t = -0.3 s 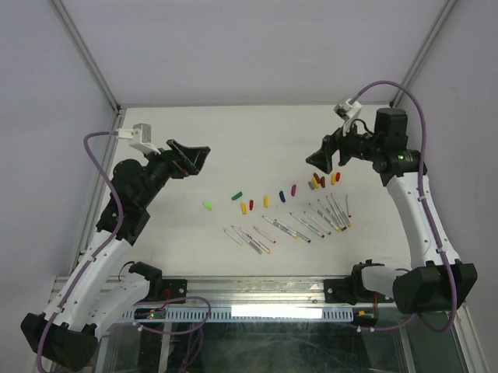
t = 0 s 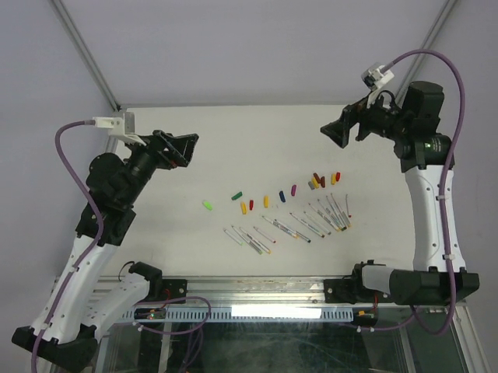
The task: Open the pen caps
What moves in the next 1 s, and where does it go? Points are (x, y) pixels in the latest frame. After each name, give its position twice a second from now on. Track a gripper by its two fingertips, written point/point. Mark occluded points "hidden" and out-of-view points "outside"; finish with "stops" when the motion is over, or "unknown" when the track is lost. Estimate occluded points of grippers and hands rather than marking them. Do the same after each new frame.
robot's right gripper: (322, 128)/(343, 111) (333, 116)/(359, 106) (337, 113)/(365, 105)

